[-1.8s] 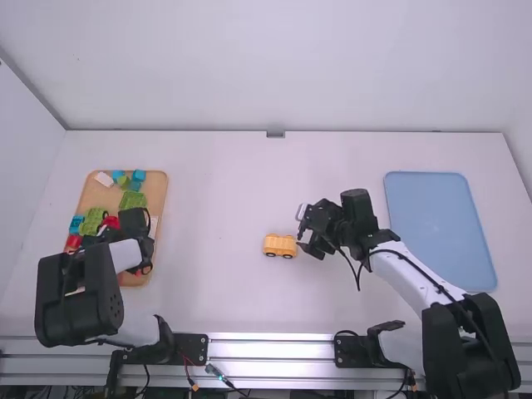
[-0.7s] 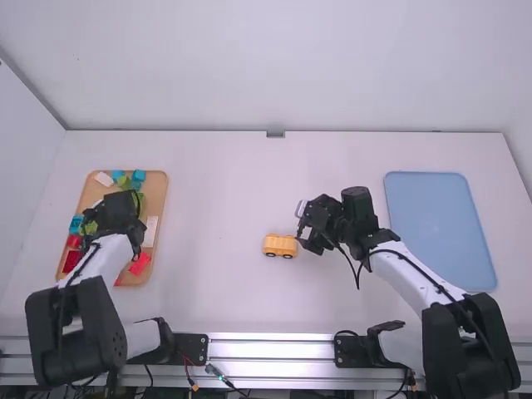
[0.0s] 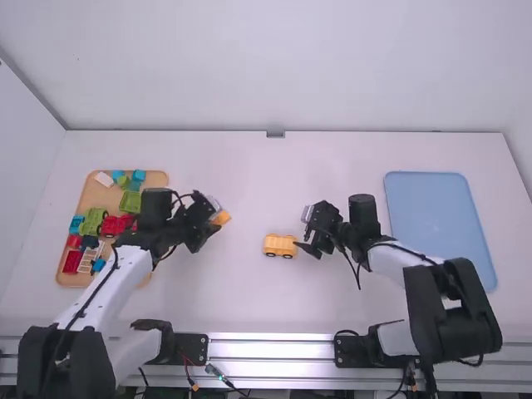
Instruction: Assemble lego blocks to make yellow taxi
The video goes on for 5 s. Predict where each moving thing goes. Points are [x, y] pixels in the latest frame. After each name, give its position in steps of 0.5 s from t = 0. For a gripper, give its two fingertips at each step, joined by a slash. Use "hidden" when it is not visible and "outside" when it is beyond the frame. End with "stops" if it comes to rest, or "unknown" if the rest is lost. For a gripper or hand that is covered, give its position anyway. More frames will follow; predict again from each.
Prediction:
yellow lego block: [220, 219] [254, 230] [265, 231] [273, 237] [277, 240] stops
robot's left gripper: [213, 219]/[220, 226] [248, 228]/[250, 238] [260, 228]/[260, 237] [272, 235]/[271, 244] stops
robot's right gripper: [294, 242]/[304, 210] [295, 255]/[301, 223] [286, 256]/[292, 224] [282, 259]/[288, 228] [277, 258]/[282, 231] [278, 252]/[280, 233] [277, 256]/[280, 229] [285, 259]/[285, 232] [282, 256]/[280, 230] [280, 253]/[280, 226] [278, 250]/[278, 232]

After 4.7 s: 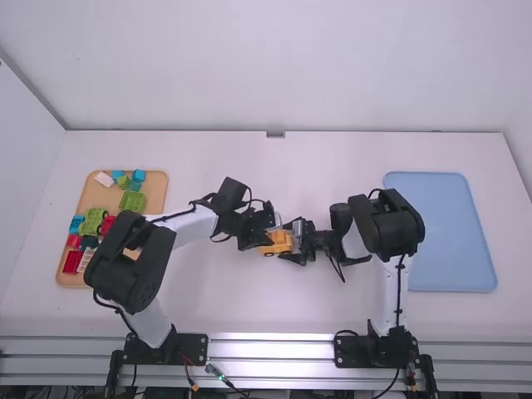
yellow toy car base: [277, 244] [277, 244] [278, 243] [278, 242] [278, 242] [278, 242] [278, 242] [278, 242] [278, 242] [278, 241] [285, 230]
yellow lego block: [277, 237] [278, 237] [278, 237] [279, 237] [280, 238] [280, 238] [280, 238] [280, 237] [279, 237] [278, 235] [286, 225]
robot's left gripper: [272, 234]/[273, 242] [273, 234]/[274, 243] [274, 235]/[276, 243] [274, 235]/[276, 244] [275, 234]/[277, 242] [275, 233]/[277, 242] [274, 231]/[277, 242] [274, 229]/[277, 243] [273, 227]/[276, 243] [263, 225]/[265, 244] [240, 213]/[245, 242]
robot's right gripper: [278, 255]/[280, 228] [277, 250]/[278, 231] [278, 250]/[279, 232] [279, 250]/[279, 232] [279, 250]/[279, 231] [279, 249]/[280, 231] [279, 249]/[280, 231] [279, 249]/[280, 231] [279, 249]/[280, 231] [279, 249]/[280, 231] [280, 239]/[282, 221]

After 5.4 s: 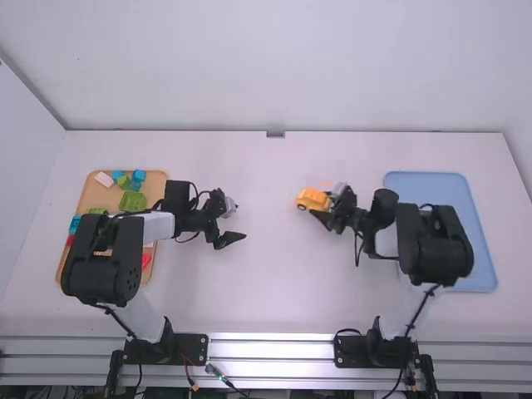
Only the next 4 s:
yellow toy car base: [313, 200] [391, 220] [427, 231] [430, 237] hidden [430, 239] stops
yellow lego block: [315, 195] [395, 217] [431, 230] hidden hidden [436, 238] stops
robot's left gripper: [238, 208]/[246, 236] [233, 201]/[246, 227] [233, 202]/[246, 226] [228, 199]/[246, 219] [218, 189]/[247, 203] [194, 195]/[229, 205] [172, 198]/[201, 202] [166, 227]/[182, 228] [170, 231]/[175, 231]
robot's right gripper: [310, 210]/[319, 195] [399, 216]/[419, 216] [420, 230]/[450, 239] [415, 232]/[450, 244] [404, 216]/[443, 225] [329, 216]/[364, 203] [358, 209]/[388, 207] [367, 237]/[383, 237] [378, 231]/[384, 231]

